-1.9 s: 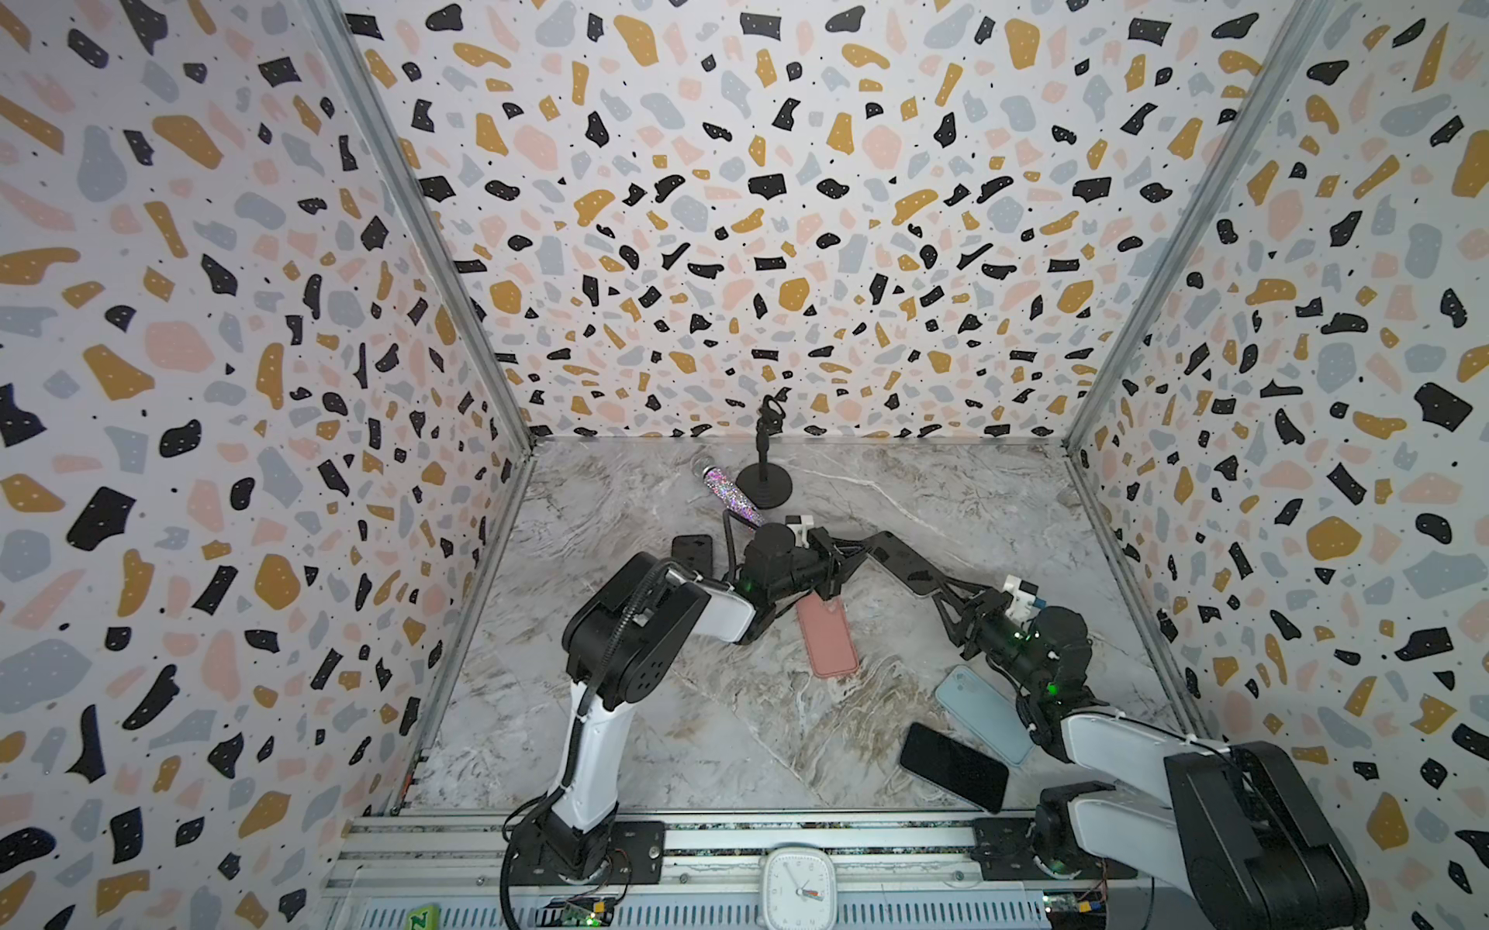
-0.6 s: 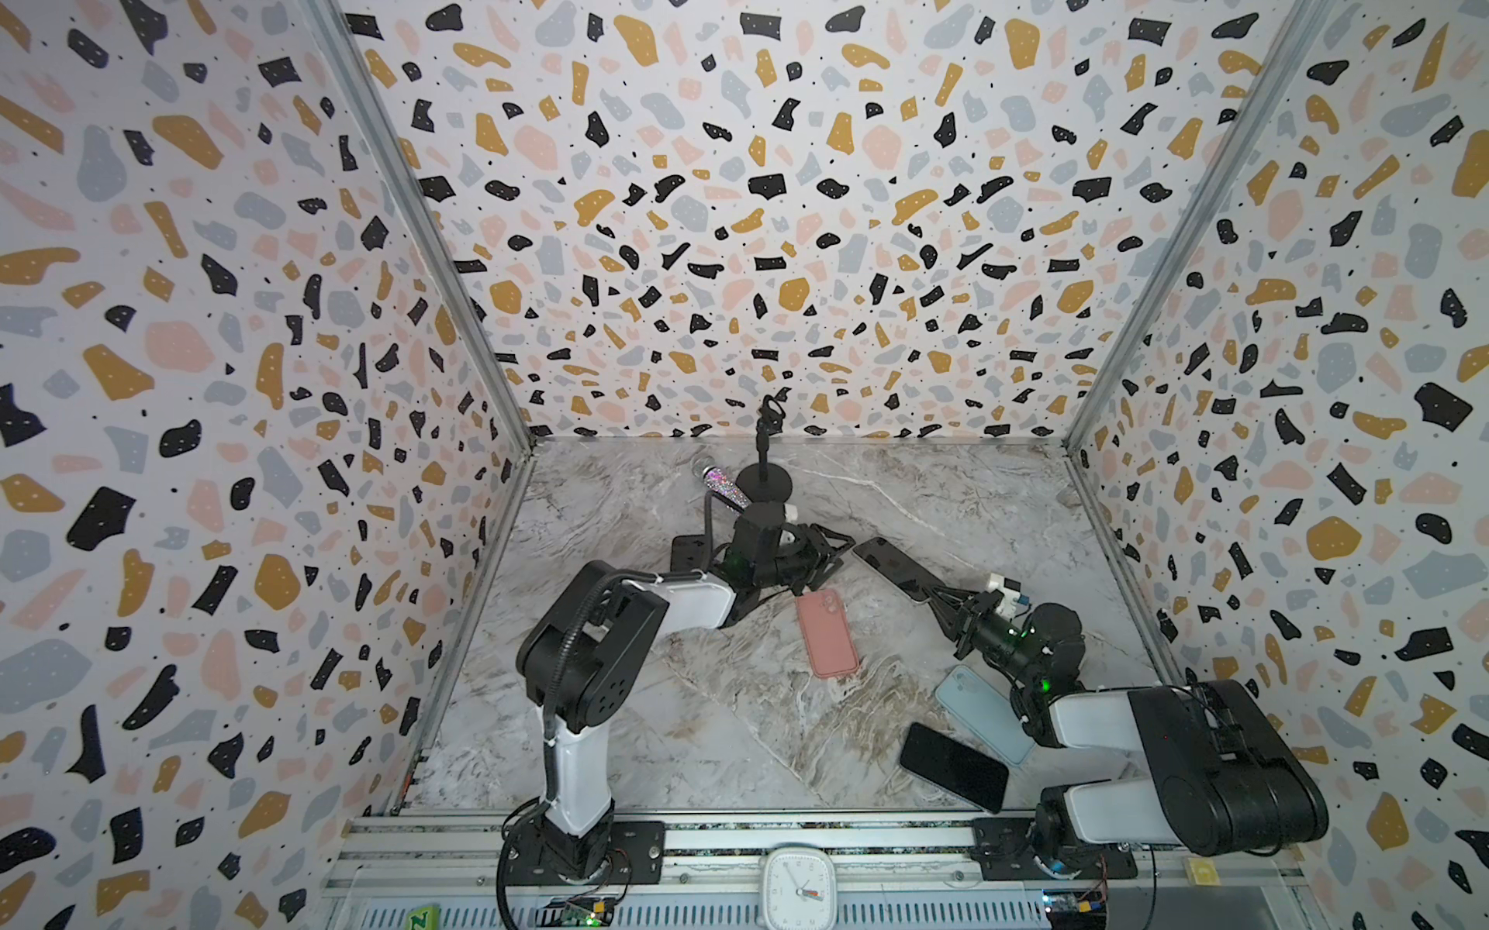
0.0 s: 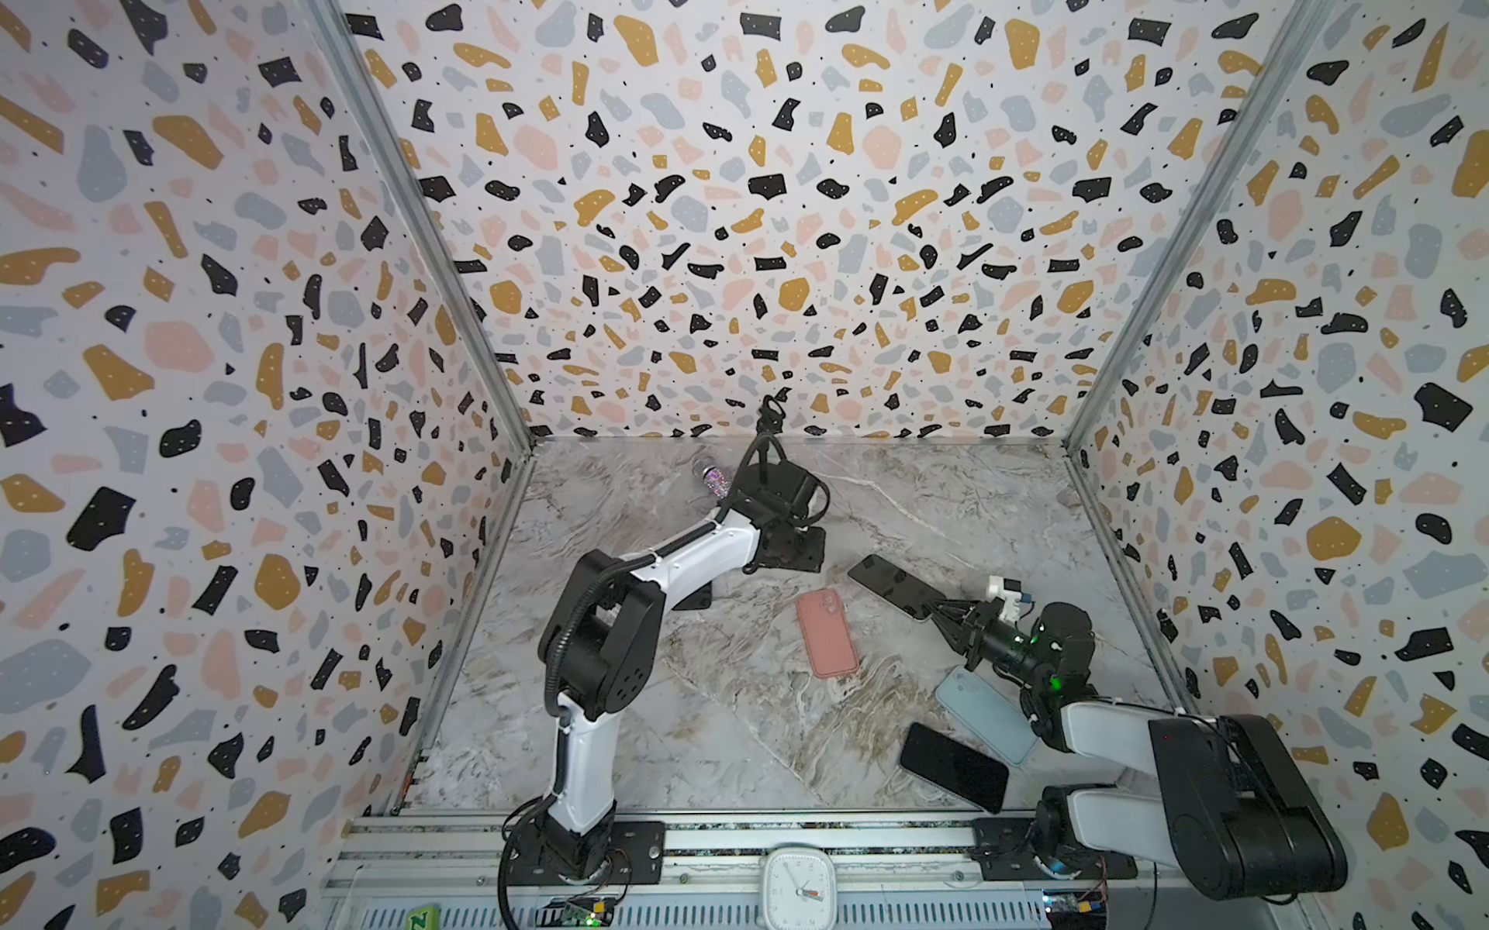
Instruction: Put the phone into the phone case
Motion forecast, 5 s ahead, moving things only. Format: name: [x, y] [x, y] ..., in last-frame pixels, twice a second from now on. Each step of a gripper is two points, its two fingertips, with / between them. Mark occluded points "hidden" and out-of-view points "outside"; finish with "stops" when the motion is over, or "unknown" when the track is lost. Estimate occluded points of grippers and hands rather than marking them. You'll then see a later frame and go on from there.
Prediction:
black phone: [898, 586] [898, 599] [892, 600] [886, 602] [877, 600] [862, 602] [845, 611] [834, 622] [824, 632] stops
robot's left gripper: [799, 556]/[824, 559] [800, 583]/[823, 594] [804, 598]/[821, 606] [804, 600]/[812, 604] [789, 613]/[791, 613] [766, 621]/[766, 621] [761, 626]/[761, 626] [756, 635]/[759, 634] [752, 630]/[768, 626] stops
robot's right gripper: [928, 599]/[927, 603] [930, 611]/[930, 615] [925, 613]/[925, 616] [913, 611]/[913, 614] [906, 605]/[906, 608] [893, 608]/[894, 612] [875, 616]/[876, 620] [865, 630]/[867, 633] [858, 633]/[859, 637] stops

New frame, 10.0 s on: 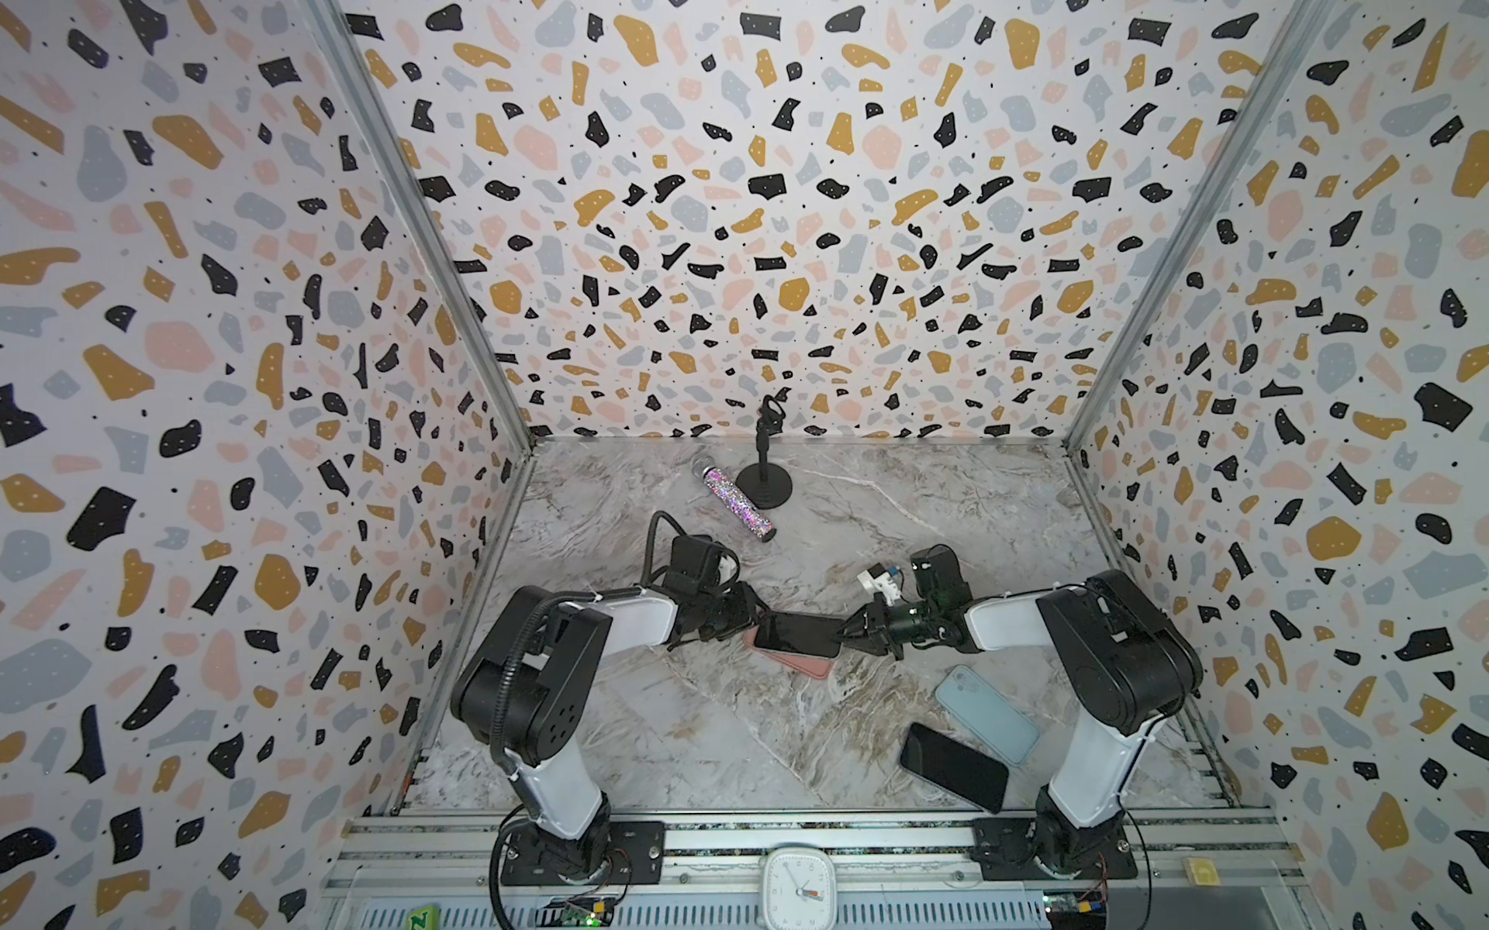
black phone: [798, 632] [794, 634] [792, 636] [790, 639] [791, 644] [799, 646] [810, 648] [816, 651] stops
pink phone case: [791, 649] [791, 647] [791, 646] [789, 645] [791, 646] [799, 648] [810, 651] [816, 653] stops
robot's left gripper: [754, 621]/[770, 614] [753, 622]/[769, 614] [754, 622]/[769, 614] [752, 621]/[766, 613] [755, 623]/[770, 615] [758, 630]/[773, 622] [755, 634]/[771, 627] [749, 639]/[768, 630] [763, 660]/[787, 651] [780, 662]/[803, 653] [794, 639]/[816, 632]
robot's right gripper: [830, 638]/[833, 641] [826, 639]/[827, 642] [823, 642]/[825, 645] [819, 644]/[821, 647] [814, 648]/[822, 657] [819, 644]/[837, 657] [835, 649]/[858, 659] [845, 652]/[871, 660] [848, 645]/[872, 646] [840, 643]/[856, 642] [840, 661]/[852, 661]

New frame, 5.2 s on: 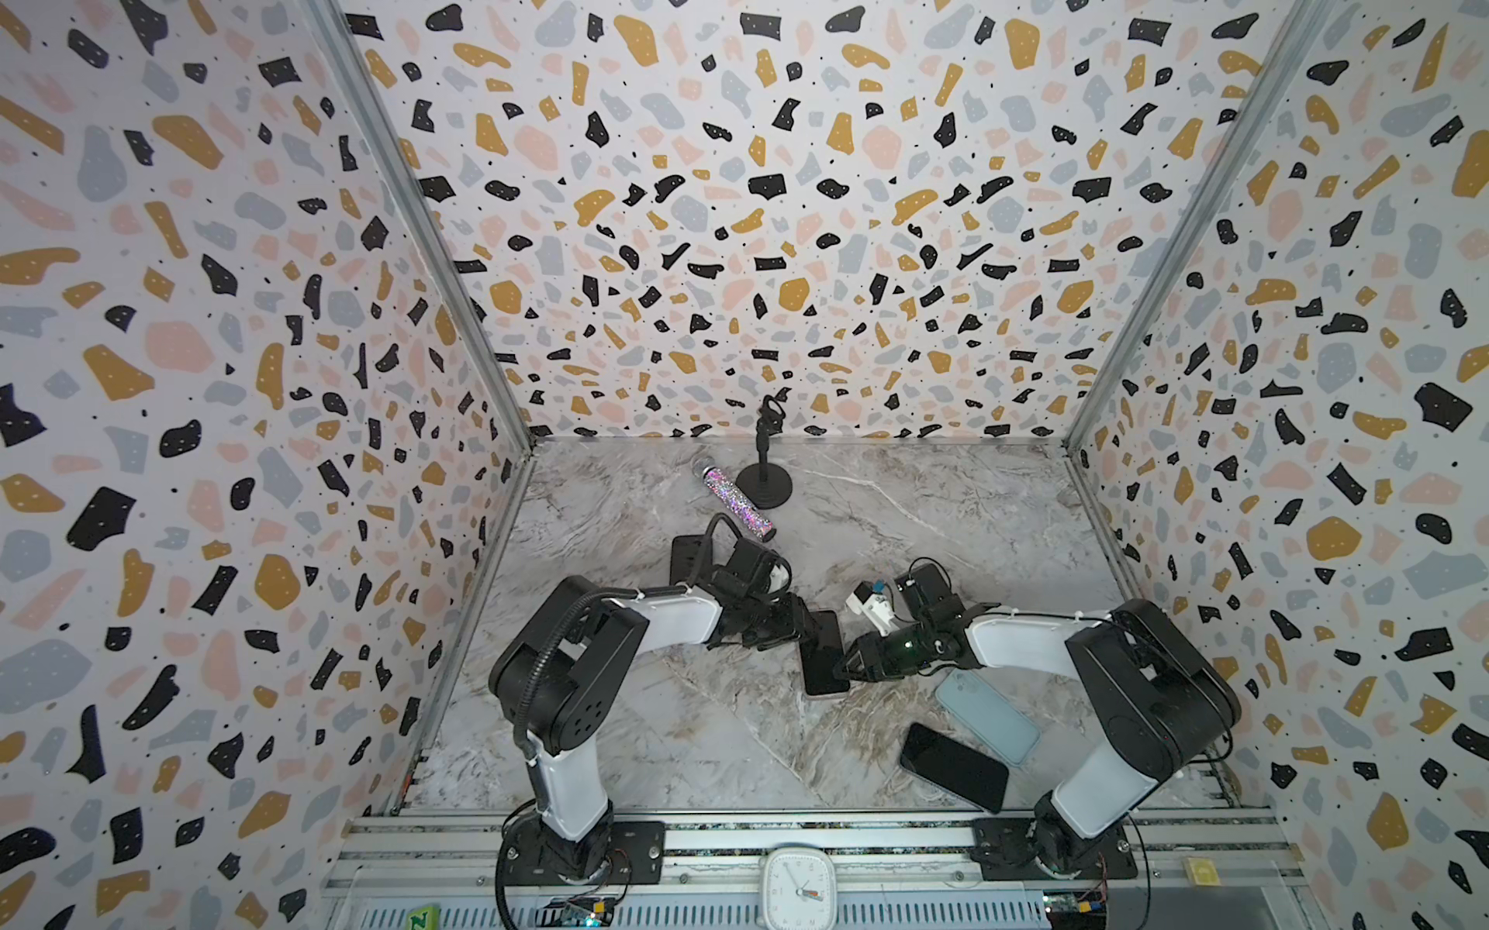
robot's left gripper: [796, 636]/[817, 630] [790, 640]/[812, 635] [793, 642]/[813, 637] [796, 645]/[815, 639] [799, 645]/[818, 640] [791, 666]/[810, 661] [778, 679]/[795, 676] [791, 673]/[804, 670] [776, 660]/[797, 662] [787, 666]/[796, 667] [795, 668]/[795, 668]
robot's right gripper: [835, 672]/[848, 672] [835, 688]/[861, 675] [838, 706]/[861, 689] [830, 697]/[848, 684] [829, 695]/[842, 685] [827, 694]/[840, 685] [823, 689]/[840, 680] [826, 663]/[846, 657] stops

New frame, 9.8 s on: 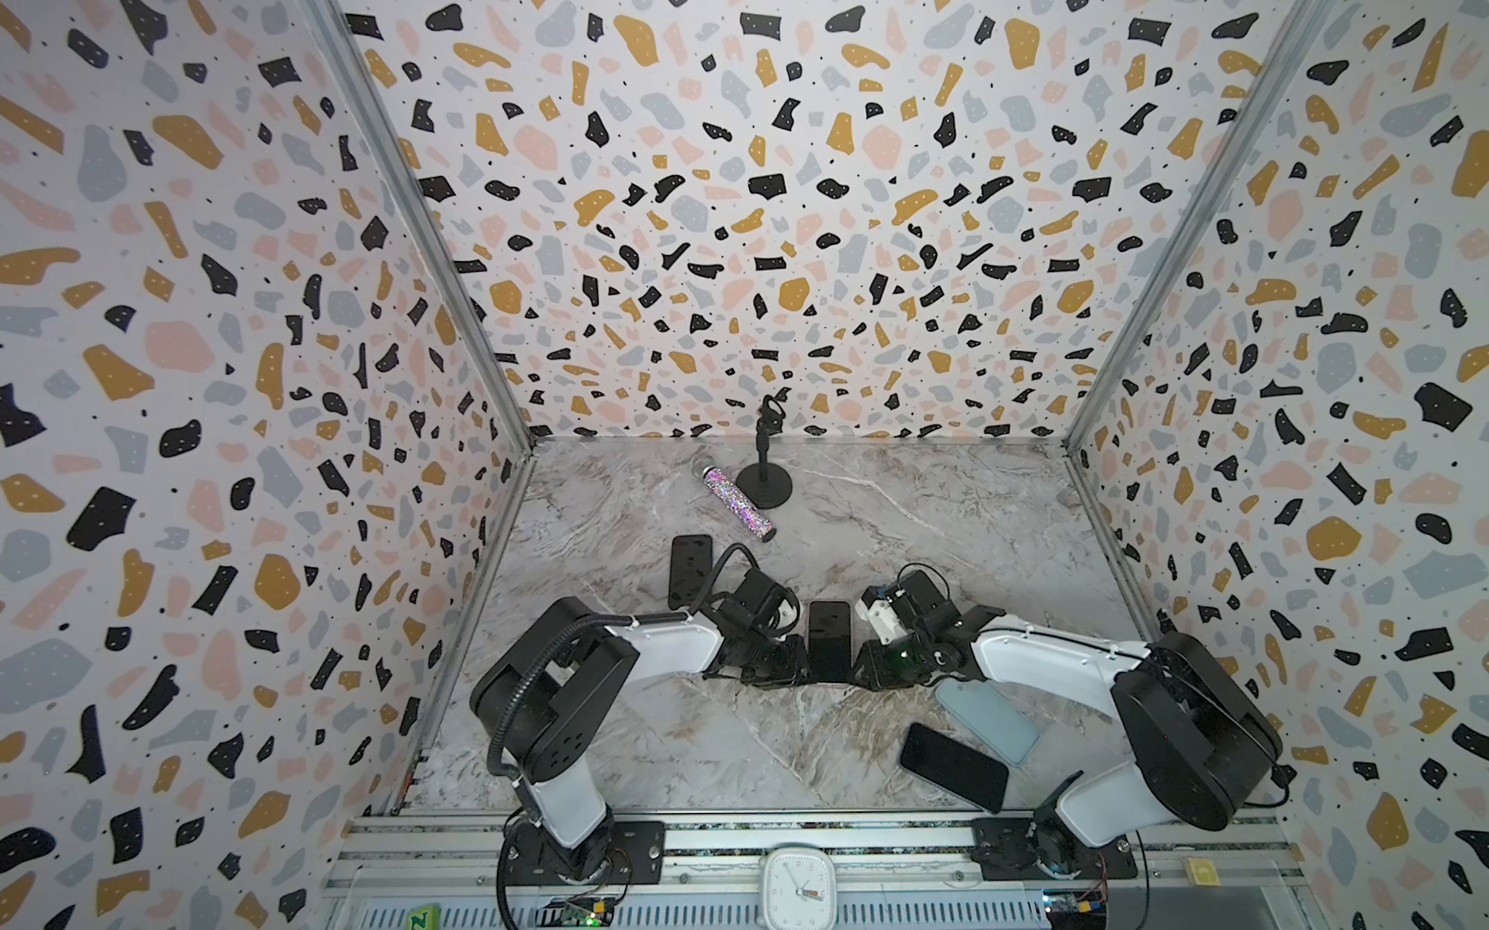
robot's left gripper: [804, 681]/[816, 680] [805, 681]/[816, 680] [806, 682]/[817, 680] [805, 681]/[815, 680] [803, 687]/[817, 686] [799, 684]/[817, 683] [801, 683]/[816, 682] [803, 683]/[810, 683] [804, 683]/[808, 683] [790, 648]/[825, 649] [808, 618]/[861, 629]
robot's right gripper: [848, 680]/[861, 679] [847, 678]/[856, 677] [844, 681]/[850, 681] [842, 684]/[847, 684] [836, 682]/[849, 682] [831, 681]/[855, 680] [831, 681]/[846, 681] [837, 681]/[846, 681] [843, 680]/[845, 680] [843, 641]/[862, 641] [879, 622]/[916, 624]

